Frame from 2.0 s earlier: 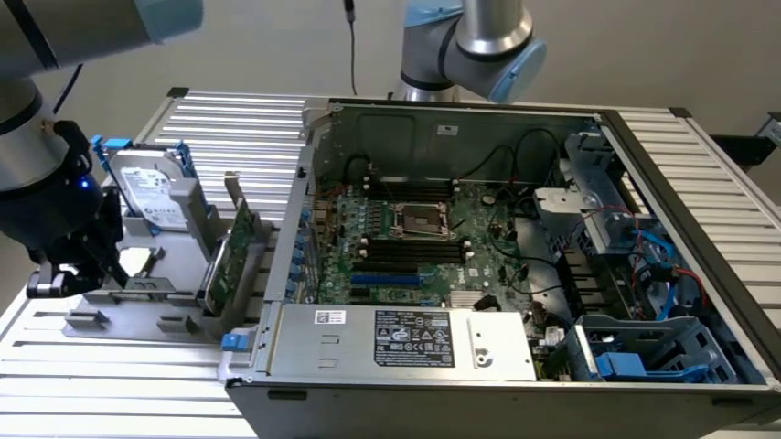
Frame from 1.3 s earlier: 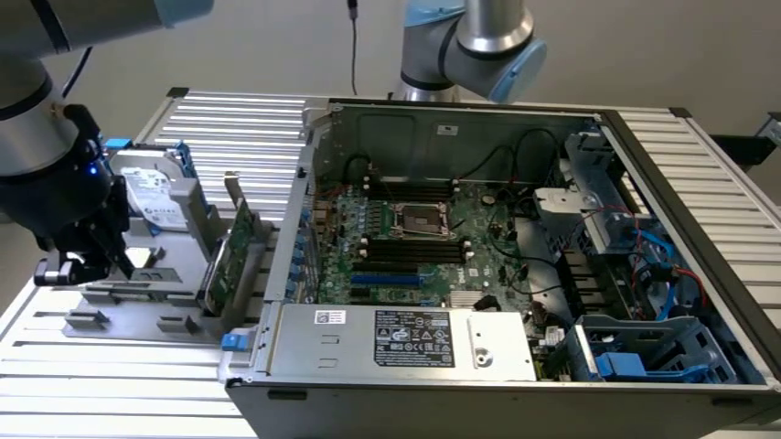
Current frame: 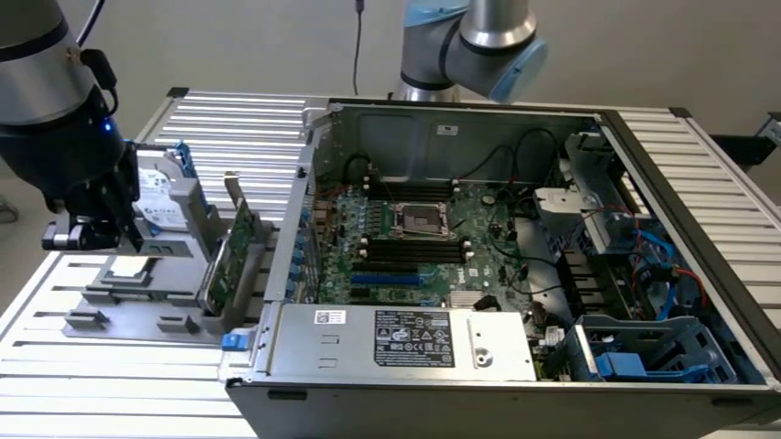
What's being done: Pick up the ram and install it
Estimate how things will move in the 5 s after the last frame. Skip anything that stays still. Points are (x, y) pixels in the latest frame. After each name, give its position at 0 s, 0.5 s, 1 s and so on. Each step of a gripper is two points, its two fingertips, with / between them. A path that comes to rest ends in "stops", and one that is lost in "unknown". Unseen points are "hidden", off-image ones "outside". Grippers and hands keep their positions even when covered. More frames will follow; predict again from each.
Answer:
green RAM stick: (120, 248) (124, 236) (127, 226) (130, 216) (135, 206) (140, 195) (150, 186) (164, 179) (177, 173) (191, 166) (212, 163)
gripper: (132, 246)/(130, 249) (133, 233)/(132, 237) (135, 223)/(133, 226) (138, 214)/(137, 217) (145, 203)/(143, 207) (153, 193)/(152, 196) (163, 182)/(162, 186) (174, 173)/(173, 177) (187, 166)/(186, 169) (205, 162)/(204, 165) (230, 161)/(229, 164)

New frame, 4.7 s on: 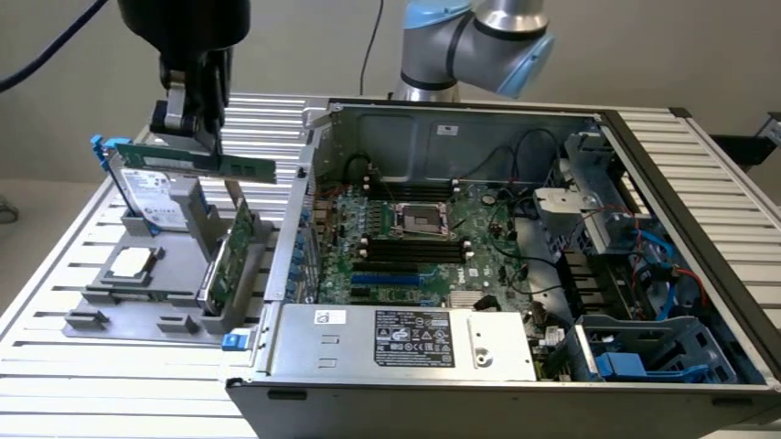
green RAM stick: (196, 163) (223, 163) (249, 163) (276, 162) (302, 161) (327, 161) (349, 159) (368, 156) (379, 151) (389, 146) (400, 141)
gripper: (215, 161)/(214, 165) (241, 161)/(240, 164) (267, 160)/(266, 164) (292, 161)/(292, 164) (318, 160)/(317, 163) (343, 159)/(343, 163) (368, 159)/(368, 163) (382, 155)/(382, 158) (390, 147)/(391, 150) (400, 142)/(401, 145) (411, 137)/(411, 140)

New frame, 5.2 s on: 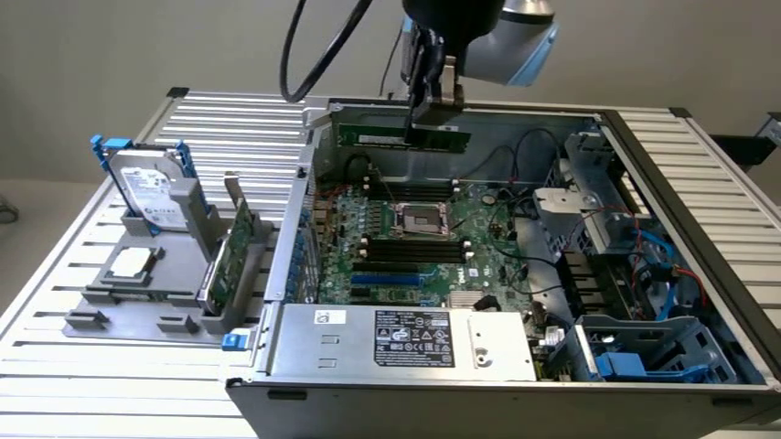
green RAM stick: (404, 139) (410, 134) (414, 133) (417, 133) (417, 135) (417, 138) (417, 136) (419, 134) stops
gripper: (414, 136)/(415, 139) (420, 131)/(421, 134) (424, 129)/(424, 132) (426, 131)/(426, 133) (426, 134)/(426, 137) (425, 135)/(425, 138) (425, 134)/(425, 137) (425, 131)/(426, 134) stops

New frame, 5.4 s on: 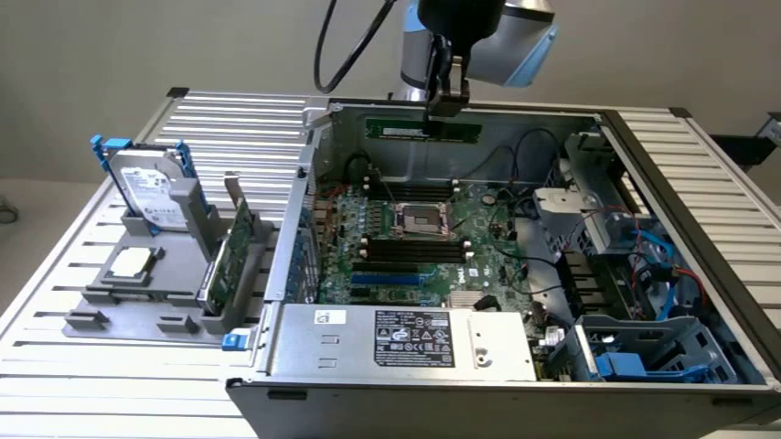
green RAM stick: (423, 130) (423, 132) (423, 135) (422, 141) (421, 148) (421, 156) (420, 166) (420, 179) (420, 188) (420, 195) (420, 202)
gripper: (430, 129)/(430, 131) (430, 129)/(430, 131) (429, 133)/(429, 135) (428, 139)/(429, 141) (427, 145)/(428, 148) (426, 152)/(427, 154) (426, 162)/(427, 165) (427, 176)/(427, 178) (427, 187)/(427, 189) (426, 195)/(427, 198) (426, 201)/(427, 204)

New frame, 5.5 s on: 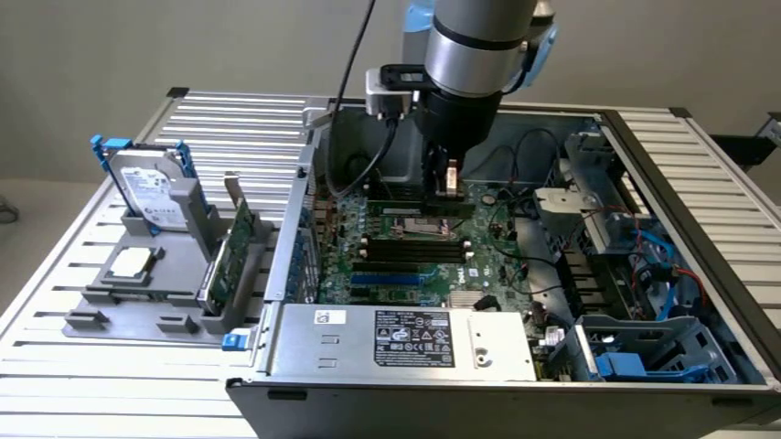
green RAM stick: (420, 210) (420, 214) (420, 219) (420, 224) (420, 228) (419, 234) (418, 238) (418, 242) stops
gripper: (427, 207)/(428, 209) (429, 212)/(429, 215) (430, 218)/(430, 220) (429, 222)/(429, 225) (428, 226)/(429, 229) (427, 231)/(428, 233) (426, 235)/(427, 237) (425, 239)/(426, 242) stops

